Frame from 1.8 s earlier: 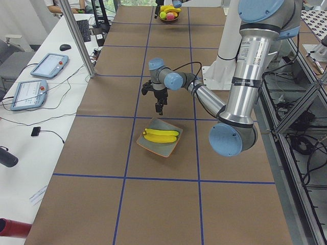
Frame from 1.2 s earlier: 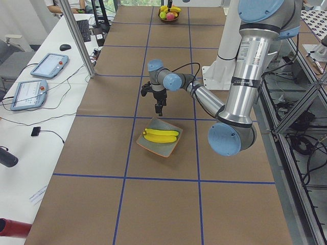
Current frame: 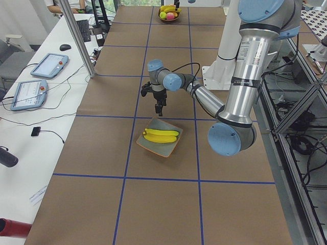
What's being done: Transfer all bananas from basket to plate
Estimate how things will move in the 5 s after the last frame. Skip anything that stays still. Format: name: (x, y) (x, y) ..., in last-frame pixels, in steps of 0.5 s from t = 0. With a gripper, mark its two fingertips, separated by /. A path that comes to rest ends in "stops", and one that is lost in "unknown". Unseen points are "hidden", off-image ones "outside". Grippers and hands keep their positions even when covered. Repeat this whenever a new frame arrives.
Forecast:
yellow banana: (172, 9) (170, 9) (168, 9) (165, 8) (161, 6) (157, 4) (151, 15) (146, 27) (148, 35) (156, 42) (163, 47)
robot's left gripper: (161, 116)/(165, 106) (161, 114)/(165, 105) (162, 113)/(165, 104) (162, 112)/(165, 102) (162, 112)/(165, 103) (160, 108)/(164, 98) (158, 96)/(161, 86) (154, 89)/(156, 78) (151, 77)/(152, 65) (150, 63)/(150, 51) (156, 56)/(155, 44)
robot's right gripper: (176, 10)/(175, 4) (177, 10)/(176, 6) (175, 10)/(174, 7) (172, 10)/(171, 8) (170, 7)/(170, 5) (162, 3)/(162, 3) (154, 10)/(154, 10) (148, 28)/(149, 27) (151, 41)/(152, 41) (159, 46)/(159, 46) (164, 47)/(164, 47)

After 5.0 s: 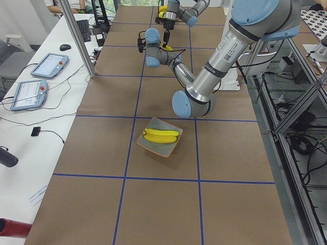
yellow banana: (162, 47) (164, 47) (166, 47) (166, 47) (167, 47) hidden hidden hidden hidden (149, 125) (155, 134)
robot's left gripper: (155, 56)/(154, 44) (159, 53)/(156, 40) (157, 52)/(155, 39) (159, 51)/(157, 39) (158, 48)/(157, 43) (158, 54)/(157, 49) (153, 74)/(153, 69) (150, 93)/(150, 88) (143, 113)/(145, 107) (144, 128)/(147, 123) (151, 137)/(153, 133)
robot's right gripper: (164, 47)/(164, 47) (164, 46)/(165, 47) (167, 46)/(167, 46) (168, 46)/(168, 46) (168, 46)/(169, 46) (170, 38)/(171, 39) (165, 38)/(167, 38) (162, 42)/(164, 42) (161, 44)/(163, 43) stops

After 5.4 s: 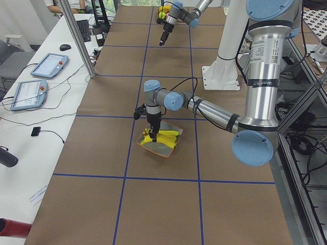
robot's left gripper: (155, 141)/(157, 137) (156, 144)/(158, 140) (156, 145)/(158, 141) (154, 144)/(158, 135) (150, 130)/(155, 120) (150, 114)/(154, 104) stops
robot's right gripper: (160, 45)/(162, 44) (160, 45)/(162, 44) (160, 45)/(162, 44) (160, 45)/(162, 44) (160, 42)/(163, 42) (159, 34)/(161, 33) (159, 18)/(160, 15) (166, 9)/(166, 4) (172, 10)/(171, 5) stops

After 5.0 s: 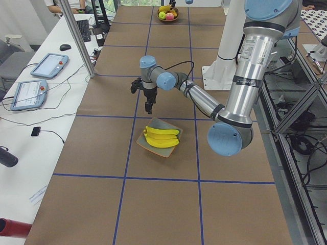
yellow banana: (167, 9) (167, 9) (166, 9) (165, 8) (164, 8) (163, 7) (160, 5) (156, 4) (148, 15) (143, 26) (145, 34)
robot's left gripper: (150, 114)/(154, 104) (150, 114)/(154, 104) (150, 114)/(154, 104) (150, 114)/(154, 104) (150, 114)/(154, 104) (150, 114)/(154, 104) (150, 114)/(154, 104) (149, 109)/(153, 99) (144, 99)/(147, 88) (141, 91)/(143, 79) (143, 78)/(146, 66)
robot's right gripper: (171, 9)/(170, 4) (170, 9)/(169, 4) (169, 9)/(169, 4) (168, 9)/(168, 6) (167, 8)/(166, 6) (165, 7)/(164, 5) (165, 2)/(164, 0) (157, 2)/(157, 0) (146, 12)/(147, 11) (142, 25)/(143, 24) (143, 39)/(144, 39)

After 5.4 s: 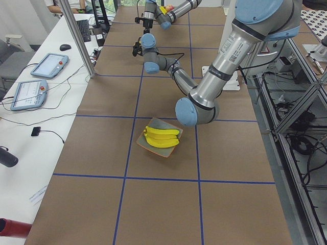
yellow banana: (147, 39) (149, 44) (150, 49) (152, 50) (152, 50) (153, 51) (153, 55) (154, 69) (156, 84) (157, 96) (159, 106)
robot's left gripper: (149, 68)/(153, 56) (156, 60)/(161, 49) (159, 57)/(164, 46) (159, 57)/(163, 46) (160, 56)/(164, 46) (161, 54)/(163, 50) (161, 56)/(162, 52) (158, 72)/(160, 68) (162, 86)/(164, 83) (166, 102)/(169, 100) (170, 111)/(173, 110)
robot's right gripper: (145, 44)/(146, 44) (147, 47)/(148, 47) (151, 49)/(152, 49) (154, 49)/(155, 50) (154, 49)/(155, 50) (154, 49)/(156, 50) (154, 42)/(156, 44) (152, 41)/(154, 43) stops

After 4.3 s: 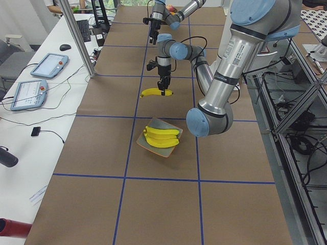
yellow banana: (156, 92) (158, 101) (160, 111) (162, 120) (162, 124) stops
robot's left gripper: (163, 94)/(165, 92) (169, 107)/(172, 106) (171, 116)/(173, 115) (170, 122)/(173, 122) (170, 124)/(173, 124) (168, 123)/(174, 123) (163, 111)/(171, 110) (153, 103)/(160, 98) (139, 104)/(145, 94) (127, 121)/(133, 108) (124, 128)/(131, 115)
robot's right gripper: (151, 43)/(154, 44) (151, 43)/(154, 44) (151, 43)/(154, 45) (152, 44)/(155, 46) (152, 44)/(155, 46) (152, 44)/(155, 46) (152, 43)/(154, 45) (149, 38)/(152, 39) (149, 23)/(150, 22) (149, 13)/(149, 11) (151, 2)/outside

